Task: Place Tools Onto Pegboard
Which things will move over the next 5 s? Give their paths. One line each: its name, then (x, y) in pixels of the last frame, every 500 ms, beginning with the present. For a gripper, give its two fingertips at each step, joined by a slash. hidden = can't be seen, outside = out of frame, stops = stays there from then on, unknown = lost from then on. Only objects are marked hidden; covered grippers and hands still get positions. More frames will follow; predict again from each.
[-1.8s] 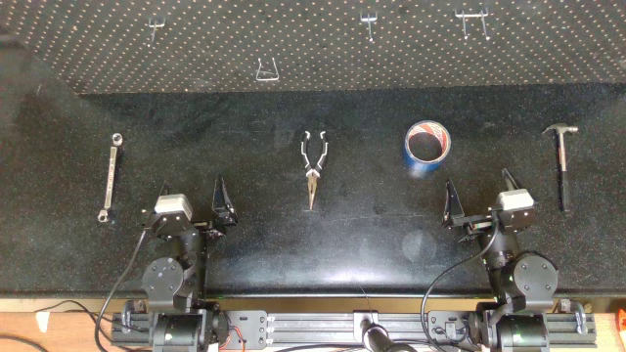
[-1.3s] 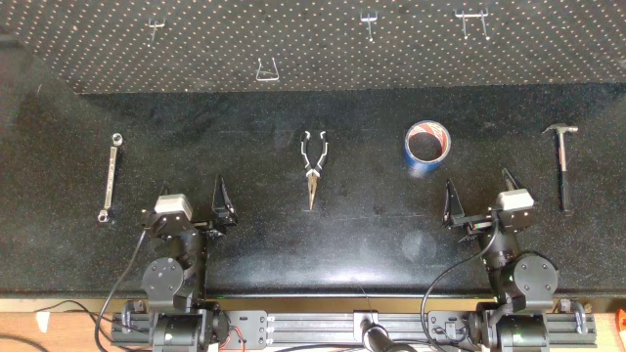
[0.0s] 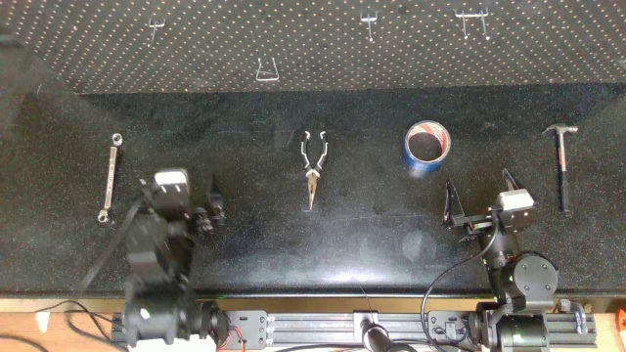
silver ring wrench: (111, 178) (111, 178) (111, 178) (116, 166) (129, 137) (142, 108) (154, 95) (163, 95) (154, 96) (152, 93) (149, 92)
robot's left gripper: (156, 181)/(209, 176) (63, 200)/(115, 192) (87, 181)/(129, 179) (87, 182)/(128, 184) (104, 177)/(104, 177) (143, 109)/(143, 109) (162, 104)/(162, 104) (164, 105)/(165, 105) (153, 107)/(153, 107) (151, 104)/(151, 104) (152, 90)/(152, 90)

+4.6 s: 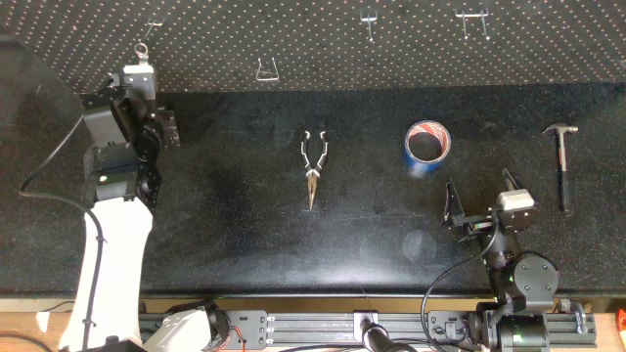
silver ring wrench: (152, 93) (149, 91) (146, 90) (149, 110) (158, 97) (156, 93) (158, 92) (158, 81) (166, 63) (173, 56) (174, 57)
robot's left gripper: (151, 102)/(152, 102) (151, 89)/(152, 89) (152, 90)/(152, 90) (149, 119)/(150, 119) (156, 107)/(157, 107) (156, 103)/(156, 103) (156, 102)/(157, 102) (155, 92)/(155, 92) (133, 91)/(180, 92) (190, 130)/(242, 125) (289, 152)/(336, 148)

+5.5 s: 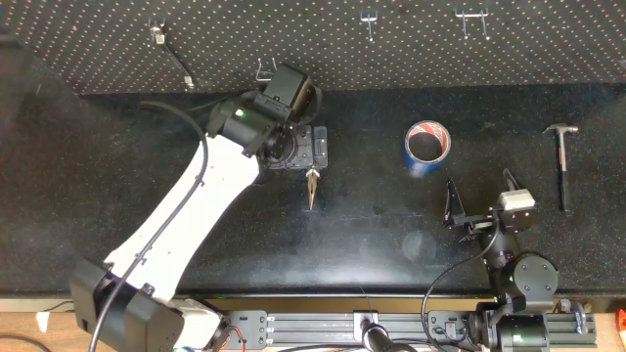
black and white needle-nose pliers: (313, 168) (313, 168) (313, 168) (313, 168) (313, 168) (313, 168) (313, 169) (313, 169) (313, 169) (306, 168) (269, 162)
robot's left gripper: (266, 155)/(316, 151) (276, 150)/(323, 147) (280, 146)/(325, 143) (286, 150)/(329, 147) (290, 152)/(333, 150) (288, 151)/(332, 150) (296, 151)/(323, 150) (297, 151)/(323, 150) (298, 151)/(322, 150) (297, 152)/(321, 151) (244, 142)/(273, 138)

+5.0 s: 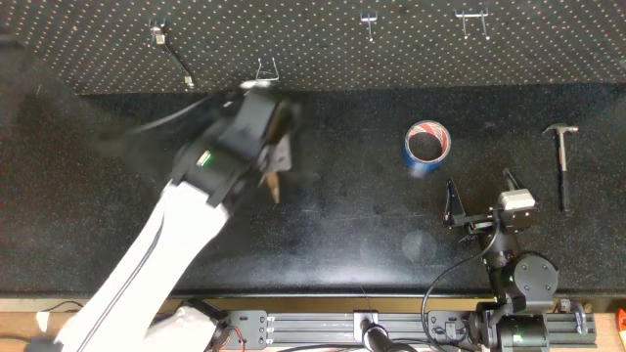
black and white needle-nose pliers: (269, 162) hidden hidden hidden hidden hidden hidden (263, 69) stops
robot's left gripper: (244, 142)/(273, 138) (213, 72)/(242, 63) (228, 41)/(257, 33) (240, 47)/(268, 42) (239, 48)/(266, 43) (233, 49)/(274, 41) (217, 53)/(268, 43) (166, 175)/(215, 166) (174, 182)/(223, 177) stops

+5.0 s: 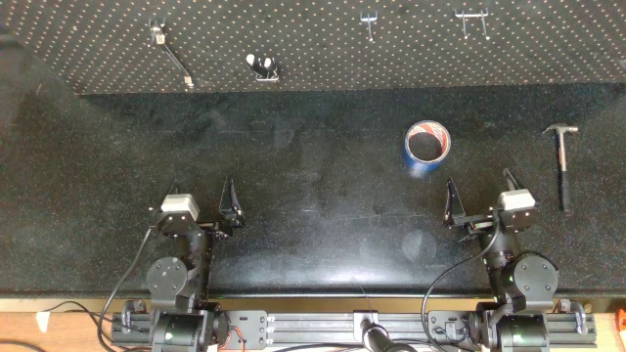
blue tape roll: (426, 147) (426, 147) (426, 147) (426, 147) (428, 147) (423, 132) (383, 41) (371, 39) stops
robot's right gripper: (450, 175)/(501, 168) (450, 175)/(501, 168) (426, 92)/(471, 84) (387, 114)/(429, 118) (386, 136)/(425, 137) (405, 126)/(407, 126) (359, 44)/(361, 44) (348, 41)/(349, 41) (341, 40)/(350, 39) (350, 73)/(374, 67) (528, 159)/(582, 172)

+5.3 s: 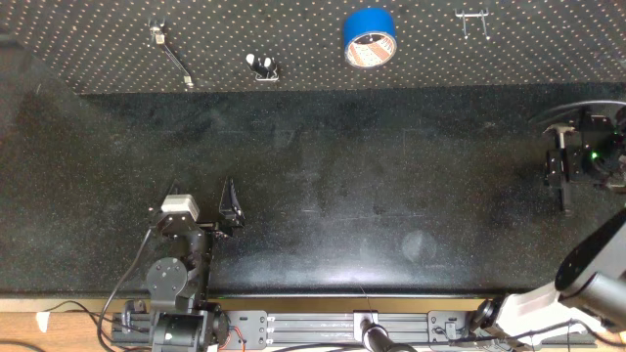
claw hammer with black handle: (562, 166) (562, 166) (563, 166) (573, 146) (532, 102) (479, 72) (469, 66) (463, 64) (469, 59) stops
robot's right gripper: (548, 177)/(599, 181) (539, 181)/(587, 181) (544, 183)/(583, 183) (564, 156)/(566, 157) (532, 98)/(534, 98) (480, 78)/(482, 77) (458, 81)/(469, 79) (441, 82)/(486, 74) (438, 85)/(488, 77) (458, 128)/(511, 126) (452, 160)/(506, 151)

